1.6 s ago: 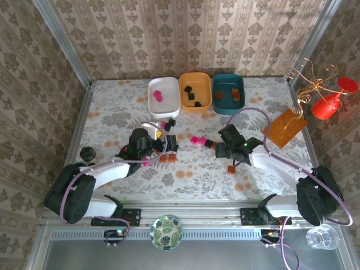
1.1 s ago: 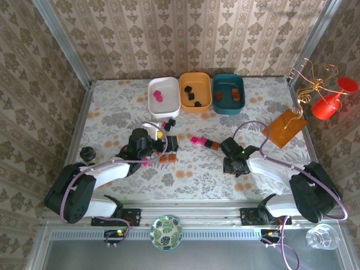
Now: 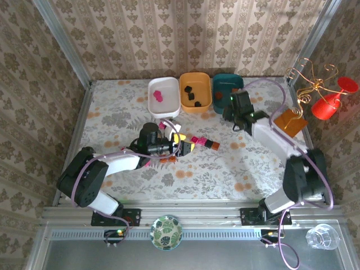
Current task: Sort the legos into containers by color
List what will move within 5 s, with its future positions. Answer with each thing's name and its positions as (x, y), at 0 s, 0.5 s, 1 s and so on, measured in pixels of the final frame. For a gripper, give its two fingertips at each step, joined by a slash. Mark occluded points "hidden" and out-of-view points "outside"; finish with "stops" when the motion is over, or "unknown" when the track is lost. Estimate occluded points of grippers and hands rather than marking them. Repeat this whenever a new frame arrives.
robot's left gripper: (186, 137)/(194, 144) (180, 134)/(191, 140) (168, 130)/(181, 134) (168, 130)/(181, 135) (168, 130)/(181, 135) (168, 131)/(181, 135) (168, 131)/(181, 136) (168, 131)/(181, 136) (167, 131)/(180, 135) (157, 129)/(171, 132) (158, 129)/(171, 132)
robot's right gripper: (228, 112)/(233, 114) (222, 87)/(232, 91) (212, 127)/(226, 126) (213, 149)/(227, 147) (212, 146)/(225, 145) (217, 142)/(227, 143) (216, 143)/(226, 143) (212, 147)/(219, 147) (213, 141)/(219, 140) (219, 105)/(225, 106) (220, 92)/(230, 94)

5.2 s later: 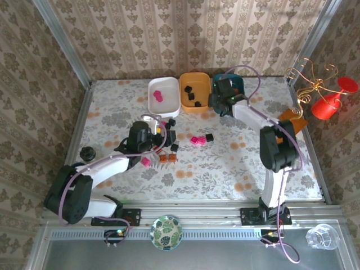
black lego: (167, 127) hidden hidden hidden hidden hidden hidden hidden (187, 102) stops
robot's left gripper: (160, 129)/(174, 132) (163, 129)/(173, 131) (165, 129)/(172, 131) (166, 124)/(175, 126) (168, 121)/(176, 123) (172, 123)/(178, 125) (185, 99)/(190, 101) (186, 92)/(197, 95) (167, 116)/(180, 120) (170, 118)/(180, 122) (170, 117)/(181, 122)
robot's right gripper: (213, 100)/(226, 101) (207, 134)/(221, 132) (209, 134)/(223, 132) (209, 134)/(223, 132) (209, 135)/(223, 132) (209, 135)/(223, 133) (211, 136)/(225, 133) stops

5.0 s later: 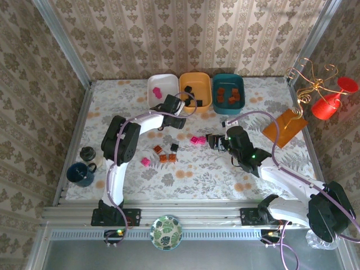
black lego: (209, 138) (209, 138) (209, 138) (209, 138) (209, 138) (209, 138) hidden hidden hidden hidden (199, 96)
robot's left gripper: (170, 117)/(181, 122) (174, 118)/(181, 121) (185, 104)/(191, 107) (196, 89)/(204, 91) (177, 106)/(189, 109) (166, 131)/(179, 133) (164, 131)/(176, 134) (162, 132)/(174, 135) (157, 136)/(169, 139) (154, 140)/(167, 143) (151, 142)/(165, 143)
robot's right gripper: (212, 136)/(227, 134) (212, 136)/(227, 134) (212, 136)/(227, 134) (212, 136)/(227, 134) (210, 138)/(224, 136) (208, 144)/(220, 142) (207, 143)/(219, 142) (210, 137)/(217, 136) (199, 106)/(205, 106) (197, 90)/(208, 92) (196, 116)/(211, 114)

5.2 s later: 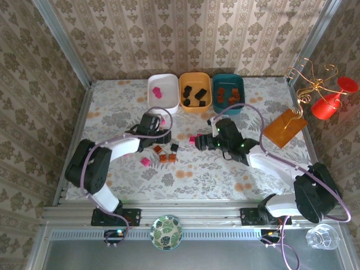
pink lego: (161, 120) hidden hidden hidden hidden hidden hidden hidden (165, 101) stops
robot's left gripper: (154, 134)/(168, 134) (158, 119)/(169, 119) (158, 119)/(165, 120) (155, 123)/(161, 123) (158, 118)/(163, 118) (167, 111)/(172, 111) (171, 98)/(176, 98) (158, 94)/(169, 93) (144, 110)/(157, 110) (129, 146)/(143, 145) (131, 159)/(146, 158)
robot's right gripper: (197, 139)/(213, 135) (193, 147)/(209, 139) (194, 145)/(210, 136) (195, 144)/(211, 136) (197, 142)/(214, 134) (200, 141)/(218, 134) (203, 139)/(222, 134) (203, 140)/(222, 134) (193, 146)/(210, 136) (186, 155)/(200, 143) (185, 156)/(199, 144)

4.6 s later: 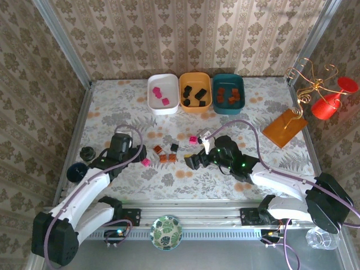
pink lego: (146, 162) hidden hidden hidden hidden hidden hidden (156, 102) (156, 102) (156, 102) hidden
robot's left gripper: (127, 150)/(142, 149) (134, 160)/(148, 159) (141, 160)/(154, 161) (148, 160)/(155, 161) (150, 127)/(156, 128) (155, 96)/(160, 96) (149, 96)/(161, 96) (120, 146)/(135, 143) (122, 151)/(135, 148) (128, 147)/(135, 145) (136, 122)/(142, 121)
robot's right gripper: (185, 156)/(199, 143) (185, 156)/(199, 144) (186, 156)/(200, 143) (186, 156)/(201, 143) (187, 154)/(202, 142) (189, 150)/(206, 139) stops

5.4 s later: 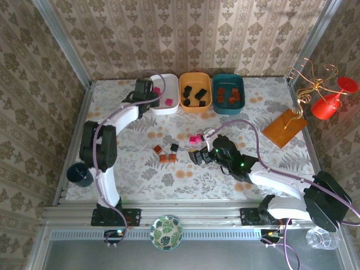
pink lego: (193, 140) (193, 140) (193, 140) hidden hidden hidden hidden (169, 105) stops
robot's left gripper: (149, 99)/(155, 98) (151, 95)/(163, 94) (146, 123)/(160, 123) (140, 131)/(154, 130) (138, 133)/(152, 133) (132, 136)/(147, 135) (137, 137)/(151, 137) (140, 140)/(155, 140) (133, 143)/(149, 142) stops
robot's right gripper: (192, 150)/(208, 139) (195, 142)/(213, 136) (193, 148)/(205, 146) (188, 142)/(197, 141) (188, 138)/(193, 137) (170, 117)/(175, 116) (163, 95)/(172, 95) (175, 114)/(189, 112) (170, 151)/(183, 142) (174, 146)/(187, 138) (182, 146)/(195, 139)

